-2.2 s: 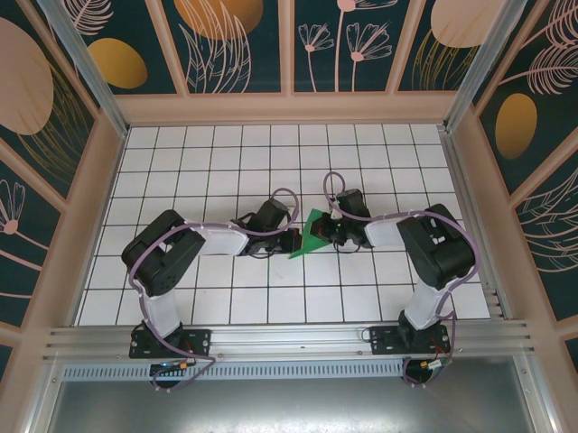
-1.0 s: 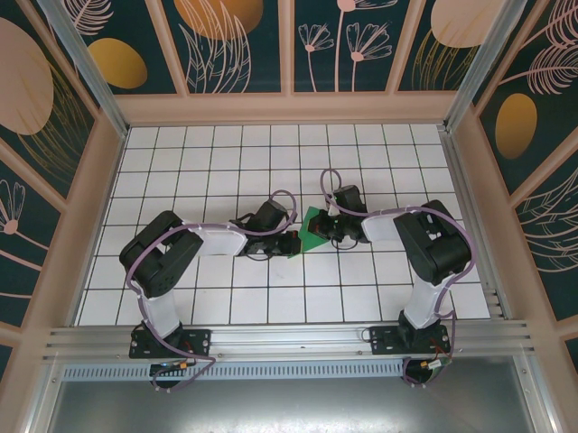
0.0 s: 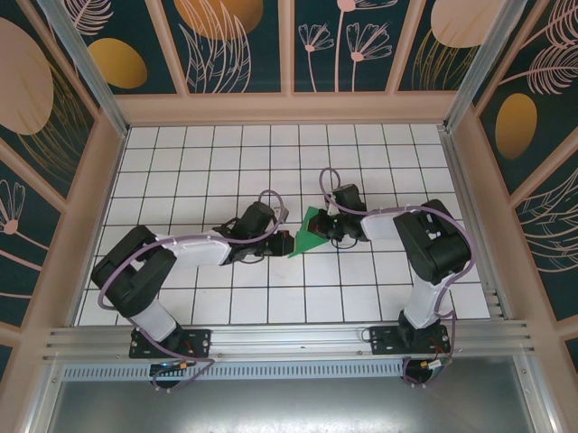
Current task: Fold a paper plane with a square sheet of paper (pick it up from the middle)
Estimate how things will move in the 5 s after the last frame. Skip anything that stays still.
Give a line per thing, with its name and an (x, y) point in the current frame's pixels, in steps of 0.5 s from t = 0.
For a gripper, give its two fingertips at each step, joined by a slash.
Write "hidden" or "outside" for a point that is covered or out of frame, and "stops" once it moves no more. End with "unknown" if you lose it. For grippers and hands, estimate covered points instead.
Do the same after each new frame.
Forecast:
robot's left gripper: (293, 245)/(294, 245) (295, 249)/(295, 249) (295, 250)/(295, 249) (294, 250)/(295, 250) (294, 250)/(295, 250) (294, 250)/(295, 250) (294, 250)/(295, 250) (288, 229)/(303, 228) (260, 218)/(286, 211) (254, 221)/(281, 213) (253, 221)/(279, 213)
robot's right gripper: (309, 230)/(309, 230) (309, 229)/(309, 229) (304, 230)/(304, 230) (299, 241)/(299, 241) (320, 225)/(320, 226) (308, 235)/(308, 235) (338, 204)/(338, 204) (331, 209)/(341, 216) (318, 221)/(328, 229) (312, 213)/(320, 222) (318, 217)/(327, 226)

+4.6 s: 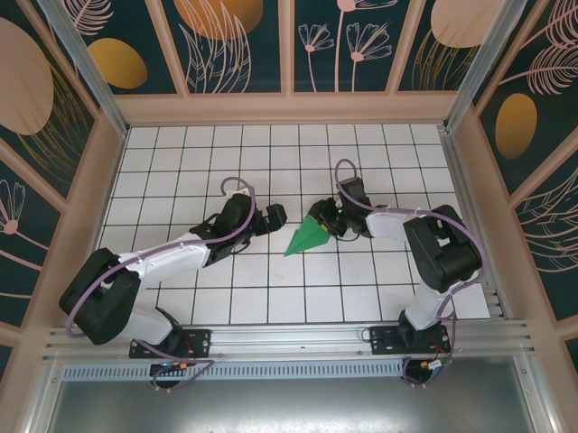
green folded paper: (311, 230) (309, 229) (307, 228) (307, 221) (307, 195) (297, 193) (294, 195) (284, 193) hidden (259, 222) (262, 225)
robot's left gripper: (254, 221)/(280, 212) (253, 222)/(279, 214) (253, 222)/(279, 214) (257, 217)/(278, 206) (272, 214)/(284, 201) (281, 210)/(284, 200) (284, 207)/(284, 205) (264, 202)/(266, 202) (239, 205)/(241, 205) (246, 212)/(277, 212) (211, 218)/(238, 205)
robot's right gripper: (311, 214)/(319, 222) (318, 217)/(327, 226) (309, 215)/(316, 223) (304, 222)/(305, 222) (305, 192)/(306, 192) (295, 191)/(295, 191) (293, 192)/(293, 194) (313, 193)/(322, 202) (331, 198)/(348, 210) (330, 204)/(345, 214) (265, 220)/(269, 221)

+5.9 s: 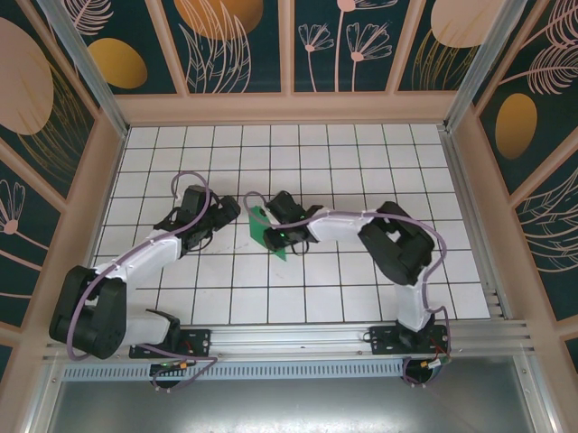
green folded paper: (268, 230) (272, 230) (277, 230) (281, 230) (281, 230) (281, 230) (281, 230) (286, 230) (290, 227) stops
robot's left gripper: (208, 224)/(232, 207) (223, 219)/(245, 203) (236, 228)/(254, 213) (250, 240)/(267, 226) (258, 242)/(267, 234) (265, 242)/(271, 236) (268, 240)/(273, 234) (273, 237)/(274, 236) (277, 229)/(277, 229) stops
robot's right gripper: (269, 242)/(273, 240) (283, 243)/(295, 241) (285, 244)/(295, 245) (288, 240)/(295, 242) (289, 239)/(296, 241) (289, 239)/(296, 241) (289, 239)/(296, 241) (289, 238)/(302, 239) (286, 230)/(307, 221) (288, 244)/(301, 233) (294, 239)/(301, 233)

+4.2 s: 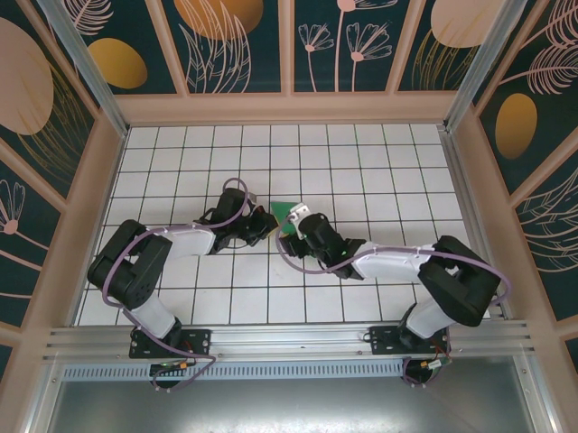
green folded paper: (291, 225) (291, 225) (288, 226) (285, 229) (284, 229) (279, 231) (271, 234) (264, 236) stops
robot's left gripper: (278, 226)/(279, 225) (278, 226)/(278, 226) (278, 226)/(278, 225) (258, 214)/(268, 204) (246, 233)/(260, 218) (253, 227)/(268, 214) (256, 230)/(268, 220) (260, 234)/(271, 224) stops
robot's right gripper: (285, 236)/(302, 225) (291, 242)/(302, 233) (295, 236)/(298, 233) (294, 241)/(295, 240) (293, 240)/(293, 240) (281, 237)/(281, 236) (274, 244)/(275, 244) (272, 245)/(272, 244) stops

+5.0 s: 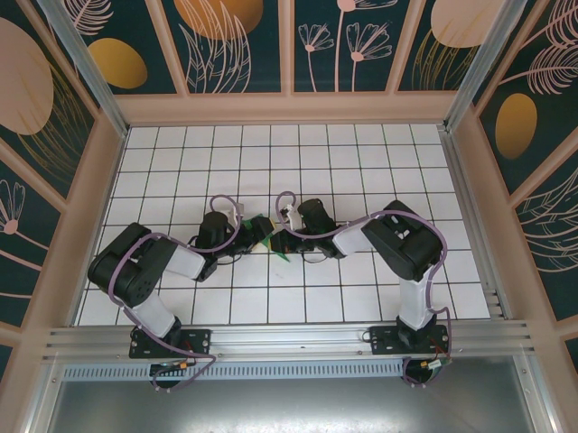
robot's right gripper: (269, 245)/(271, 245) (270, 246)/(274, 246) (276, 239)/(283, 237) (272, 245)/(279, 241) stops

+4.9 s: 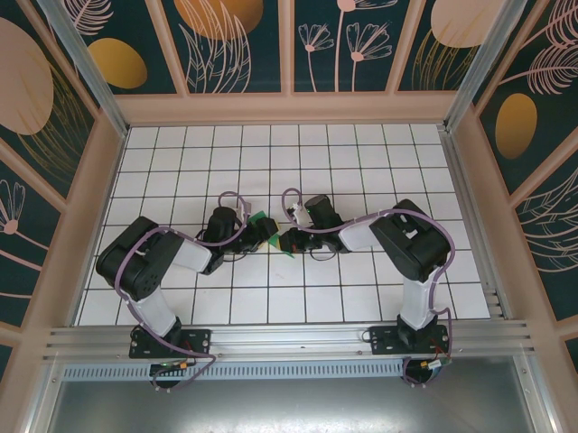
robot's right gripper: (278, 245)/(278, 245) (282, 245)/(284, 245) (284, 247)/(284, 247) (284, 248)/(286, 248) (286, 249)/(286, 249) (287, 240)/(289, 240) (278, 241)/(278, 241) (281, 246)/(282, 246) (283, 249)/(284, 249) (291, 253)/(291, 253) (290, 252)/(290, 252)

